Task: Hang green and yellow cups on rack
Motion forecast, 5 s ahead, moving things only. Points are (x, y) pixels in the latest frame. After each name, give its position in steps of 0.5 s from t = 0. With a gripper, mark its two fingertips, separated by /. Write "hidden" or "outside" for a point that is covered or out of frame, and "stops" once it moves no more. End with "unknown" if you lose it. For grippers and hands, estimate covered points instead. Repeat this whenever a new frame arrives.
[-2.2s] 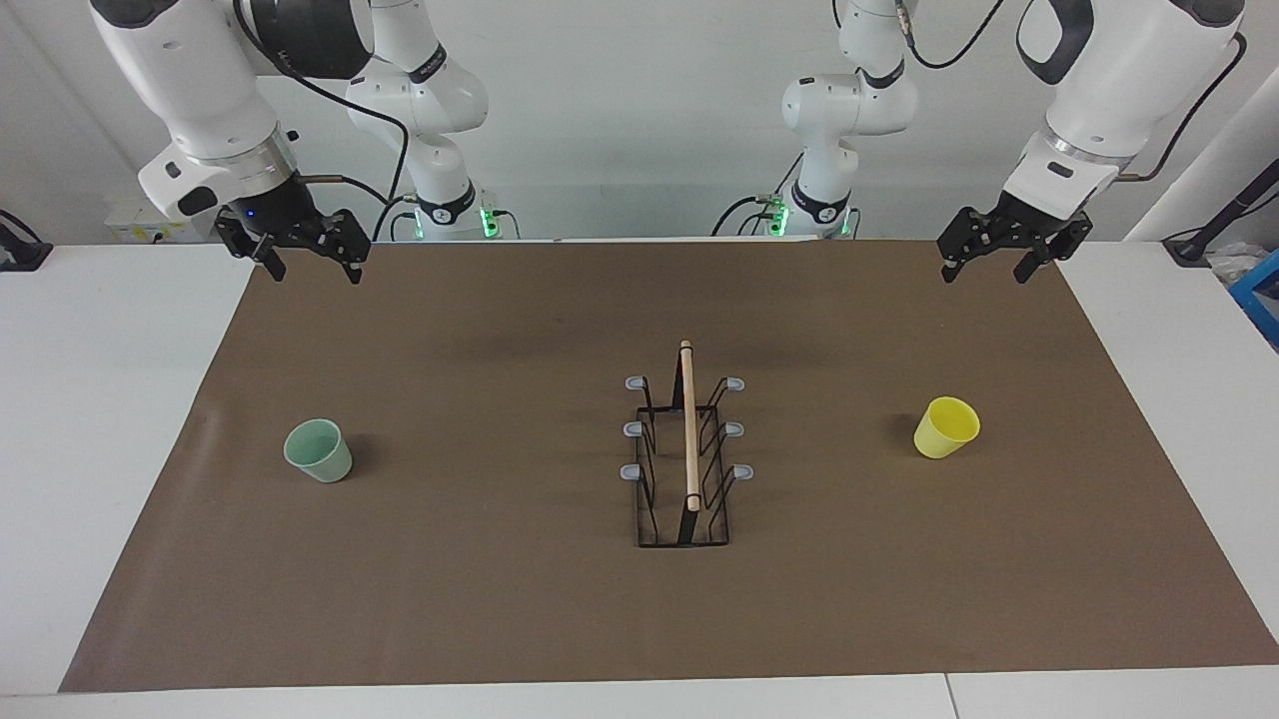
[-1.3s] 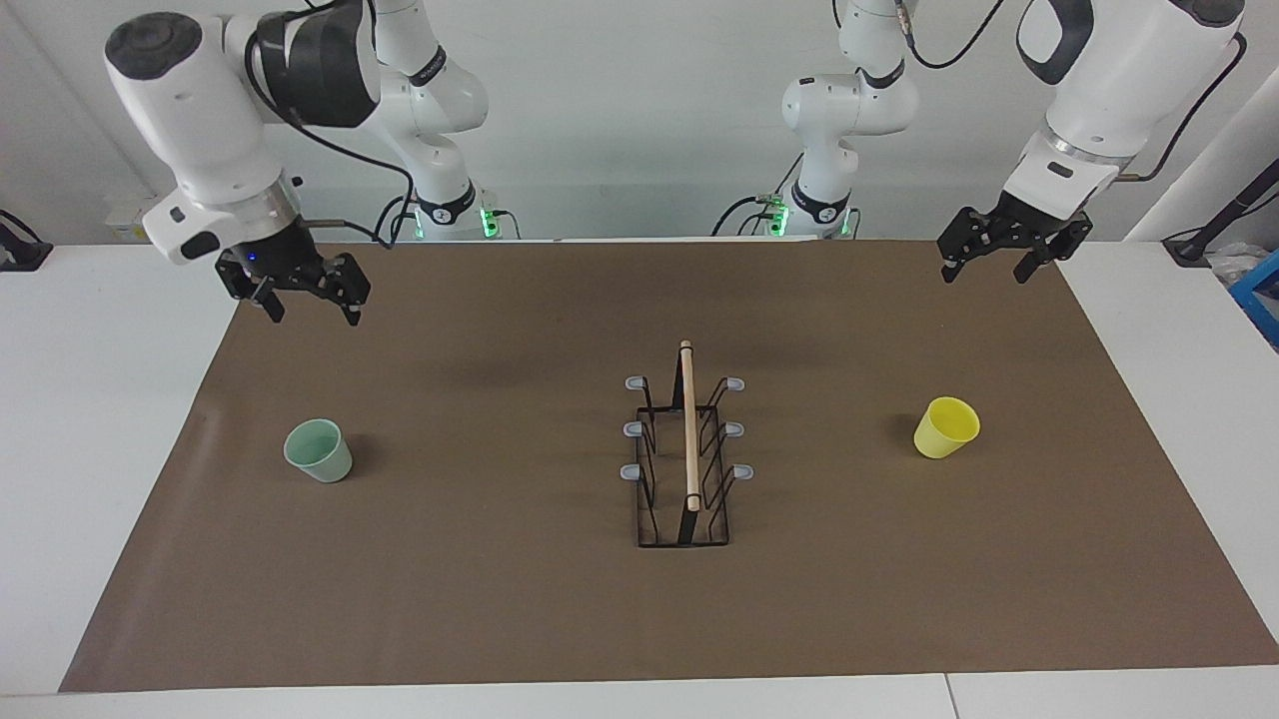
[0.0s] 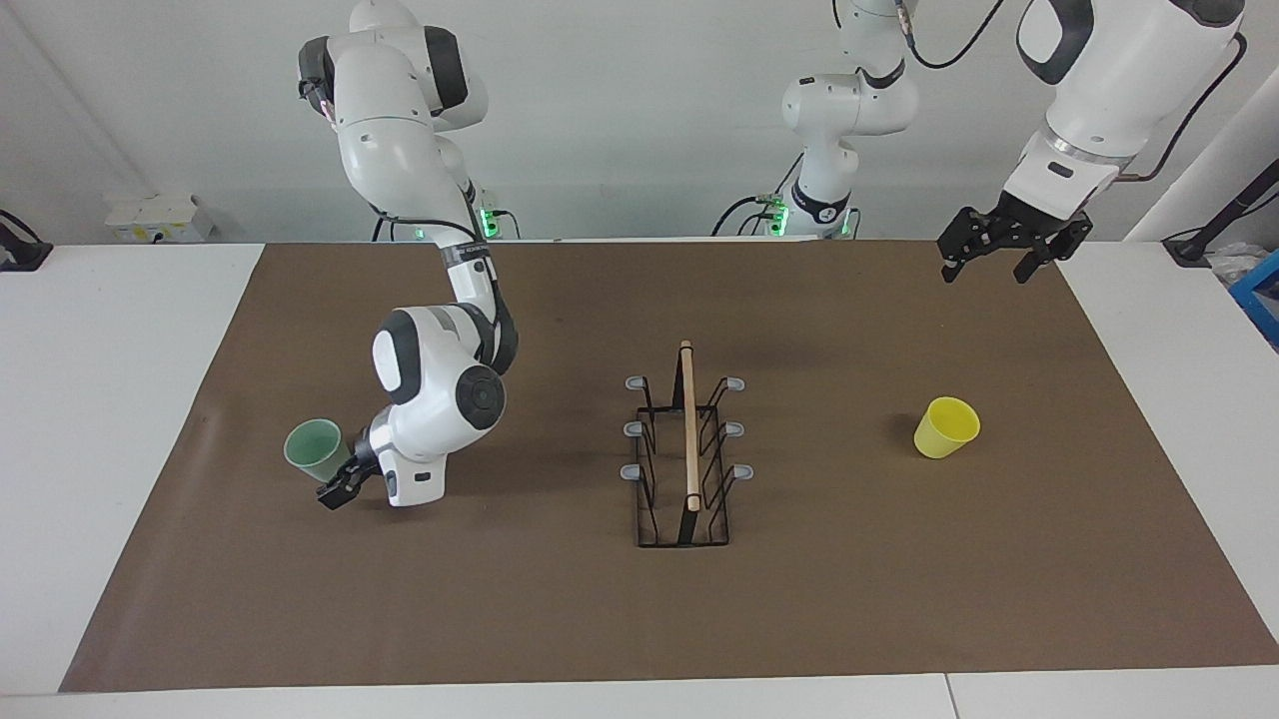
green cup: (318, 451) (318, 451) (318, 451) (316, 449) (309, 448) (332, 448) (361, 448) (407, 436) (480, 405) (513, 362) (538, 337)
robot's left gripper: (952, 277)/(1019, 276) (952, 276)/(1019, 276) (952, 276)/(1019, 276) (952, 276)/(1019, 276) (952, 276)/(1019, 276) (952, 276)/(1019, 276) (952, 276)/(1019, 276) (952, 276)/(1019, 276) (952, 277)/(1018, 276) (971, 324)/(1035, 320) (999, 393)/(1056, 383)
robot's right gripper: (324, 492)/(362, 448) (327, 483)/(344, 434) (323, 480)/(333, 432) (318, 480)/(324, 433) (307, 478)/(311, 443) (315, 478)/(325, 446) (355, 476)/(381, 447) (404, 457)/(442, 430) (475, 435)/(513, 401) (513, 399)/(549, 358) (544, 373)/(578, 329)

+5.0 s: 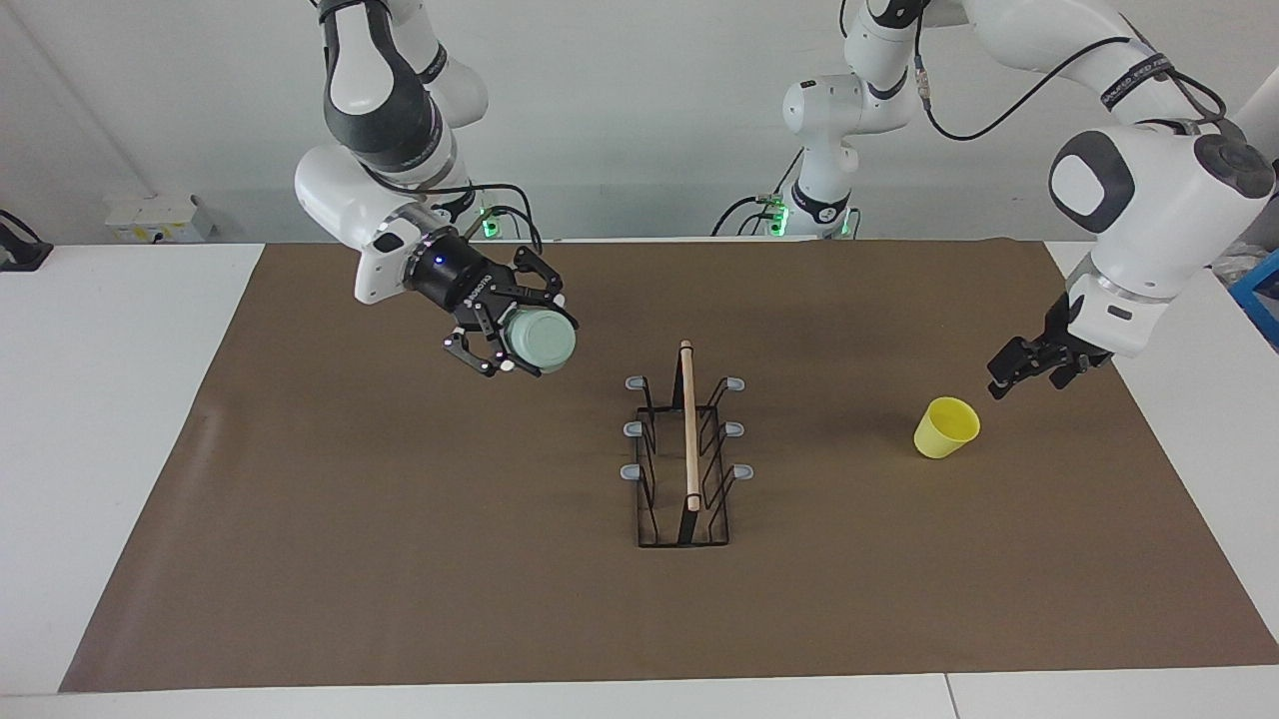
green cup: (538, 337) (595, 337) (616, 336) (628, 346) (633, 362) (633, 373) (633, 391) stops
yellow cup: (945, 427) (945, 427) (945, 427) (945, 427) (945, 427) (934, 422) (948, 411) (948, 392) (924, 365) (882, 354) (847, 355)
robot's left gripper: (999, 393)/(1056, 383) (1013, 445)/(1045, 418) (1036, 479)/(1027, 436) (1003, 471)/(976, 426) (964, 458)/(938, 412) (937, 458)/(916, 417) (944, 447)/(928, 417) (972, 426)/(956, 399) (925, 400)/(930, 374) (883, 390)/(902, 365) (830, 386)/(866, 365)
robot's right gripper: (544, 373)/(578, 329) (600, 365)/(631, 324) (622, 361)/(648, 322) (637, 373)/(658, 334) (640, 385)/(661, 348) (640, 395)/(660, 359) (631, 399)/(660, 348) (573, 399)/(617, 355) (492, 426)/(538, 390) (388, 455)/(434, 423) (330, 463)/(377, 430)

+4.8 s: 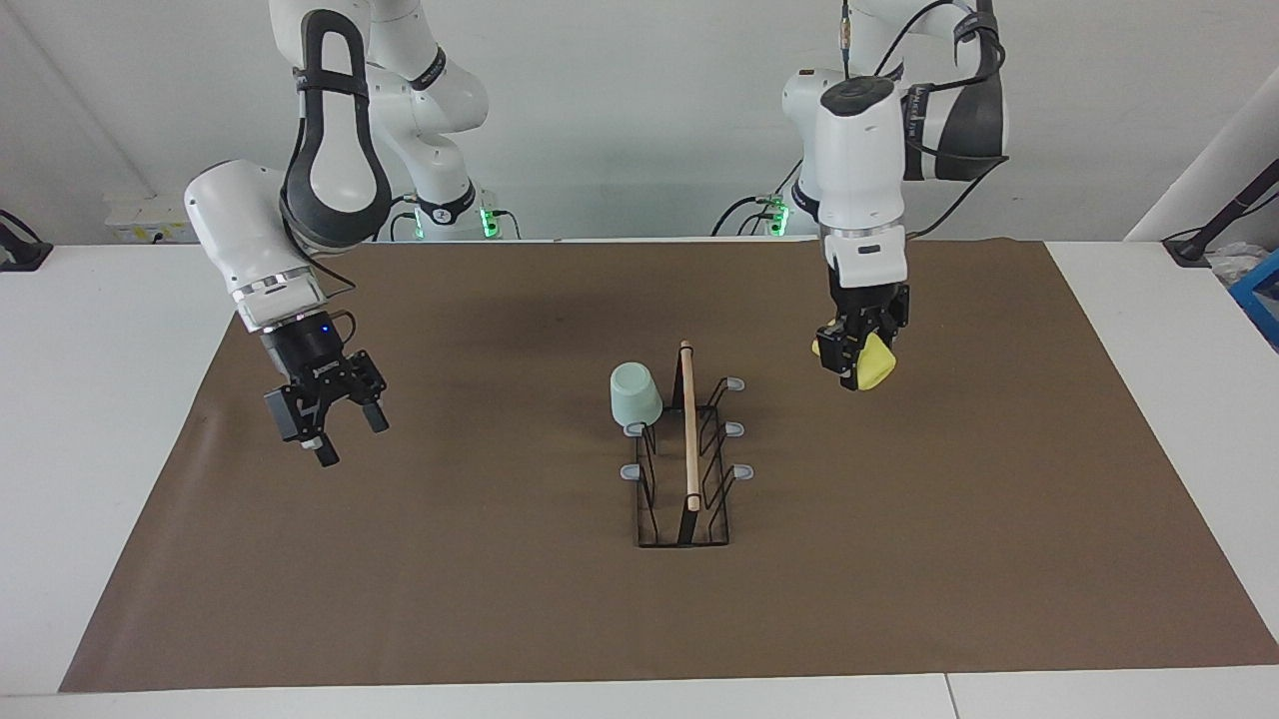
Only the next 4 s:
yellow cup: (857, 355) (825, 355) (793, 359) (760, 378) (740, 383) (731, 395) stops
robot's left gripper: (848, 386)/(880, 363) (811, 390)/(851, 369) (788, 392)/(824, 374) (757, 406)/(789, 388) (736, 407)/(773, 386) (733, 390)/(779, 360) (781, 383)/(833, 350) (838, 358)/(901, 344) (930, 316)/(1000, 317)
robot's right gripper: (334, 462)/(380, 431) (312, 463)/(367, 425) (272, 416)/(340, 385) (264, 337)/(338, 332) (259, 284)/(327, 290) (263, 284)/(332, 289) (295, 274)/(365, 278) (293, 275)/(363, 280) (287, 266)/(358, 271)

